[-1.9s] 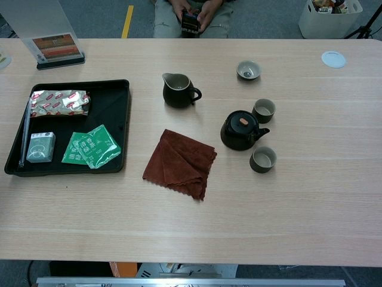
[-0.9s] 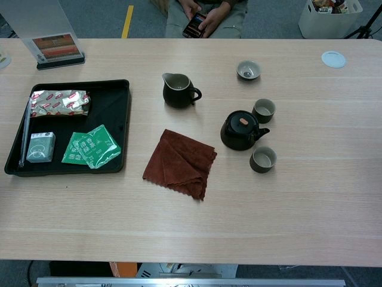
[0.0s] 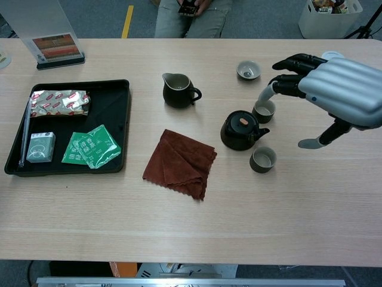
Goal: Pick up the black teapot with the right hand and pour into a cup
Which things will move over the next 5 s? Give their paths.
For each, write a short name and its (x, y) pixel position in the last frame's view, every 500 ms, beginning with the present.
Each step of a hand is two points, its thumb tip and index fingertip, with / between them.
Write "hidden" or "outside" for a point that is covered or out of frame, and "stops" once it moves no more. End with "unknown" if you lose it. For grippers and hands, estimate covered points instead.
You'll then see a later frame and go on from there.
black teapot: (242, 130) (242, 130) (242, 130) (242, 130) (246, 131) (250, 131) stops
black smartphone: (190, 6) (185, 7) (186, 8) (185, 9) (185, 9) stops
right robot hand: (299, 144)/(259, 102) (258, 157)/(220, 121) (250, 166)/(215, 135) (255, 170)/(220, 140) (265, 175)/(230, 145) (281, 179)/(245, 148) (296, 177)/(260, 143) (316, 152)/(284, 115) (310, 137)/(282, 102) (301, 138)/(275, 105) (286, 147)/(259, 116)
human hand on the right: (196, 4)/(196, 14) (192, 4)/(192, 16) (191, 5)/(193, 16) (190, 5)/(192, 17) (190, 5)/(192, 17) (191, 6)/(193, 17) (191, 6)/(193, 18) stops

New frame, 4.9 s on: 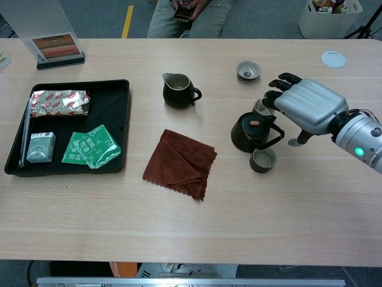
black teapot: (252, 132) (252, 132) (254, 131) (257, 129) (263, 127) (265, 127) (265, 127) (265, 127) (264, 127) (259, 129) (248, 131)
dark teacup with grey interior: (263, 111) (263, 111) (263, 109) (261, 106) (258, 102) stops
right robot hand: (289, 142)/(261, 110) (276, 166)/(250, 142) (282, 175)/(256, 153) (295, 174)/(270, 151) (311, 162)/(287, 138) (320, 143)/(299, 118) (319, 134)/(296, 102) (324, 137)/(299, 101) (331, 142)/(307, 107) (313, 144)/(289, 110) (287, 136)/(263, 104)

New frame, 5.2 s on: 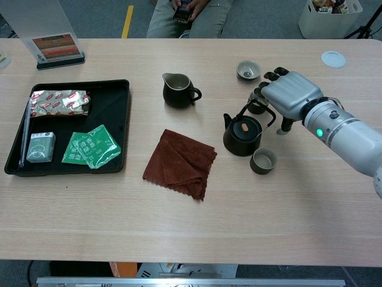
black teapot: (244, 132) (242, 131) (240, 130) (234, 128) (229, 128) (229, 128) (229, 130) (230, 134) (231, 136) stops
black smartphone: (183, 13) (183, 13) (183, 13) (183, 12) (183, 12) (182, 11) (179, 14) (177, 19) stops
right robot hand: (277, 132)/(251, 100) (264, 125)/(243, 91) (269, 117)/(248, 84) (257, 108)/(236, 76) (247, 108)/(228, 72) (243, 120)/(225, 87) (232, 126)/(217, 96) (229, 130)/(217, 105) (229, 135)/(219, 114) (229, 139)/(224, 122) (232, 139)/(229, 123)
human hand on the left: (180, 5)/(175, 10) (180, 5)/(175, 10) (180, 5)/(175, 10) (180, 5)/(175, 10) (179, 5)/(175, 9) (177, 4)/(174, 8) (172, 8)/(171, 12) (170, 13)/(169, 17) stops
human hand on the right: (187, 7)/(191, 20) (187, 7)/(191, 20) (187, 9)/(191, 20) (187, 9)/(191, 20) (187, 10)/(191, 20) (187, 10)/(189, 19) (184, 11)/(186, 22) (182, 16)/(185, 27) stops

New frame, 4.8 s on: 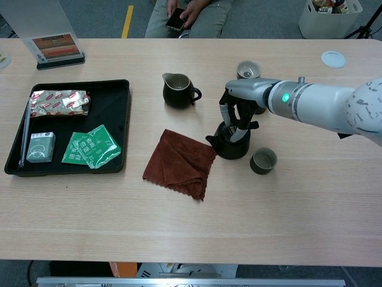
black teapot: (232, 138) (232, 138) (232, 138) (232, 138) (231, 137) (231, 136) (230, 135) (228, 133) (227, 132) (225, 127) (233, 122)
right robot hand: (231, 141)/(228, 124) (235, 137)/(231, 121) (231, 140)/(229, 125) (230, 133)/(232, 125) (231, 124)/(233, 118) (223, 121)/(231, 116) (218, 118)/(229, 115) (213, 122)/(227, 113) (211, 126)/(227, 113) (209, 124)/(225, 109) (216, 116)/(233, 98)
human hand on the left: (169, 14)/(169, 17) (169, 14)/(169, 17) (169, 14)/(169, 17) (170, 14)/(169, 18) (170, 14)/(169, 18) (170, 15)/(169, 18) (174, 12)/(170, 18) (177, 12)/(171, 18) stops

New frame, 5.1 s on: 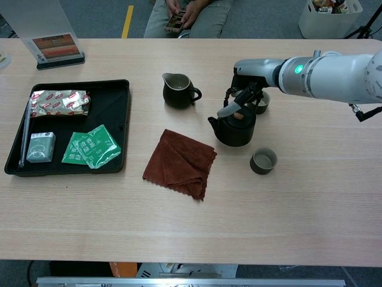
black teapot: (235, 121) (240, 118) (240, 117) (238, 115) (246, 112) (268, 104) (287, 86) (298, 77) (304, 76) (302, 74) (301, 72)
right robot hand: (218, 114)/(235, 96) (213, 103)/(241, 95) (215, 91)/(244, 93) (222, 83)/(244, 91) (229, 82)/(248, 88) (245, 77)/(263, 81) (264, 60)/(282, 64) (275, 52)/(292, 56) (279, 53)/(297, 56) (276, 54)/(294, 55) (272, 54)/(290, 54)

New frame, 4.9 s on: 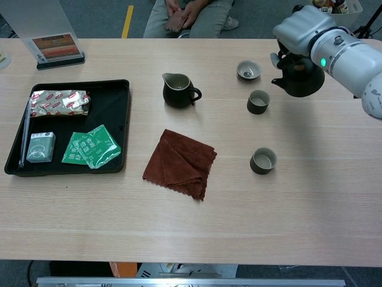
black teapot: (301, 72) (297, 70) (300, 70) (300, 73) (298, 77) (293, 78) (265, 88) (248, 104) (234, 118) (230, 123) (229, 122)
right robot hand: (273, 54)/(291, 54) (267, 54)/(285, 53) (269, 55)/(287, 53) (270, 56)/(287, 55) (271, 57)/(287, 58) (271, 54)/(287, 59) (249, 56)/(265, 63) (230, 78)/(245, 83) (217, 95)/(231, 99) (213, 104)/(224, 102) (212, 103)/(213, 93)
human hand on the left: (179, 10)/(170, 17) (182, 9)/(171, 16) (182, 8)/(172, 15) (173, 11)/(170, 16) (171, 13)/(169, 17) stops

